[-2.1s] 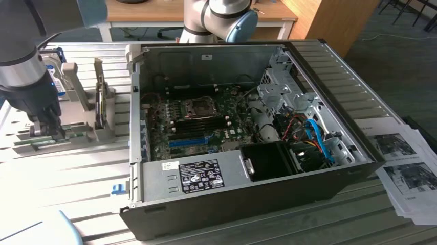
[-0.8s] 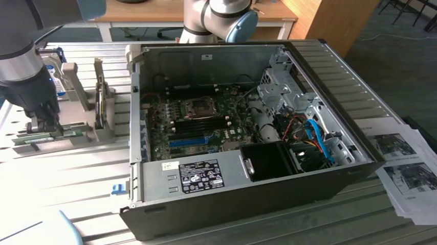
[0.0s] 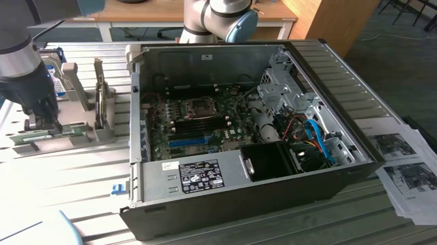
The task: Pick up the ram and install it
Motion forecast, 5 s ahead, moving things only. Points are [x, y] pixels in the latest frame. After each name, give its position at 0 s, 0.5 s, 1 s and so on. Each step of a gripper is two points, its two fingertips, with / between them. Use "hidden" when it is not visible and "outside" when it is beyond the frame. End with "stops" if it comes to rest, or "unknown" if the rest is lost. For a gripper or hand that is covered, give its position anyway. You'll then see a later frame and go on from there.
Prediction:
green RAM stick: [46, 135] [44, 133] [43, 132] [42, 130] [40, 129] [39, 128] [38, 126] [37, 124] [36, 123] [34, 121] [33, 119]
robot gripper: [55, 133]/[55, 130] [53, 132]/[54, 128] [52, 130]/[53, 127] [51, 129]/[52, 125] [50, 127]/[51, 124] [49, 126]/[50, 123] [48, 124]/[49, 121] [47, 123]/[48, 119] [46, 121]/[47, 118] [45, 119]/[45, 116] [43, 118]/[44, 114]

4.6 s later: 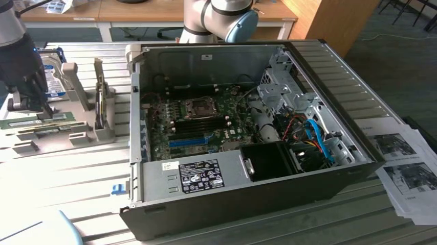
green RAM stick: [34, 120] [33, 119] [31, 115] [28, 112] [27, 110] [25, 108] [24, 105] [22, 102] [20, 99] [18, 97] [16, 94]
robot gripper: [44, 119]/[45, 116] [43, 117]/[44, 114] [41, 114]/[41, 111] [38, 110]/[38, 107] [36, 109]/[37, 105] [35, 106]/[35, 103] [33, 104]/[33, 100] [31, 101]/[31, 97] [28, 98]/[29, 95] [26, 95]/[27, 92] [25, 93]/[25, 89]

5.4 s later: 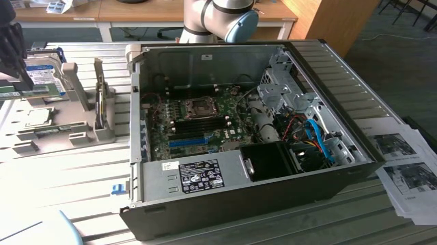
green RAM stick: [15, 92] [13, 89] [11, 87] [10, 84] [8, 82] [6, 79] [4, 76] [3, 73] [1, 69] [0, 66] [0, 63]
robot gripper: [23, 91]/[24, 87] [21, 88]/[22, 84] [19, 85]/[20, 82] [17, 83]/[18, 79] [15, 80]/[15, 76] [12, 76]/[13, 73] [10, 73]/[11, 70] [8, 70]/[8, 66] [6, 67]/[6, 63] [4, 63]/[4, 60] [2, 60]/[2, 56]

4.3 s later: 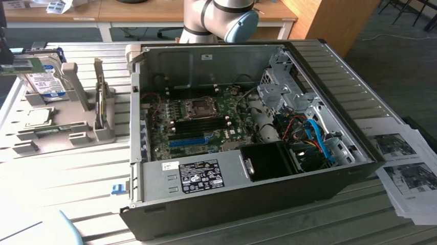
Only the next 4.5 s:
green RAM stick: [0, 67] [0, 64] [0, 61] [0, 58] [0, 56] [0, 56] [0, 56] [0, 56] [4, 56] [7, 56]
robot gripper: [4, 65]/[5, 61] [3, 61]/[3, 58] [1, 58]/[1, 54] [0, 55]/[0, 51] [0, 52]/[0, 49] [0, 52]/[0, 49] [1, 52]/[1, 49] [3, 52]/[3, 49] [9, 52]/[10, 49] [15, 52]/[16, 49]

